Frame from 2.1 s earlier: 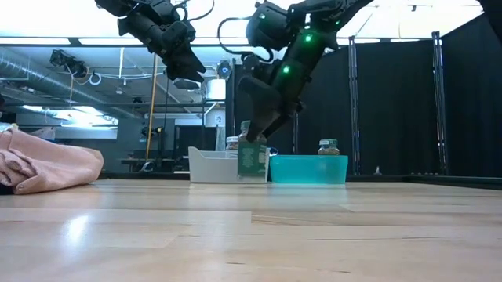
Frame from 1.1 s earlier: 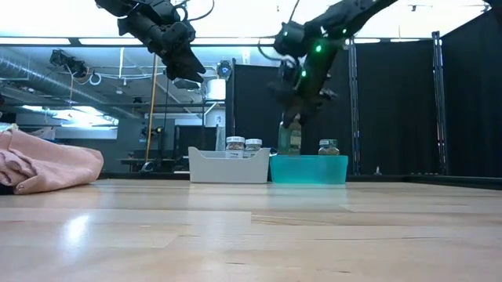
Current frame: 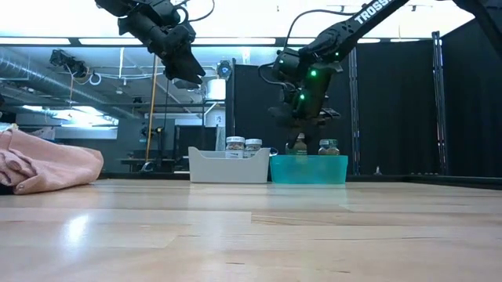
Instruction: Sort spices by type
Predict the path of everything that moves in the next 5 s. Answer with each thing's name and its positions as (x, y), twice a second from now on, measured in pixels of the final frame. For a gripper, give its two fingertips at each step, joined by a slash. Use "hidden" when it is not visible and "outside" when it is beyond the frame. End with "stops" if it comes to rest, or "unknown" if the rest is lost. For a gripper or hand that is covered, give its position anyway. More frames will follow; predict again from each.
robot's left gripper: (202, 82)/(205, 74) (202, 82)/(205, 74) (202, 82)/(205, 74) (202, 82)/(205, 74) (202, 82)/(205, 74) (202, 82)/(206, 73) (206, 77)/(214, 63) (233, 10)/outside (215, 4)/outside (182, 24)/outside (172, 42)/(160, 16)
robot's right gripper: (292, 148)/(306, 147) (290, 149)/(304, 148) (292, 153)/(306, 152) (288, 153)/(302, 153) (281, 132)/(295, 131) (290, 41)/(295, 46) outside outside outside/(445, 13) (404, 32)/(395, 55) (405, 45)/(393, 69)

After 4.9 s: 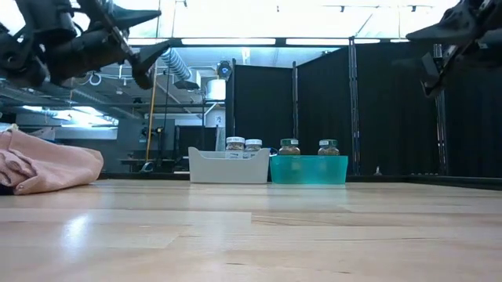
robot's left gripper: (175, 36)/(162, 9) (167, 45)/(154, 19) (170, 57)/(161, 32) (166, 51)/(155, 25) outside outside (121, 4)/outside (120, 27)/(92, 11) (125, 55)/(100, 44) (128, 71)/(105, 60) (128, 68)/(105, 56)
robot's right gripper: (407, 40)/(395, 65) (391, 73)/(384, 93) stops

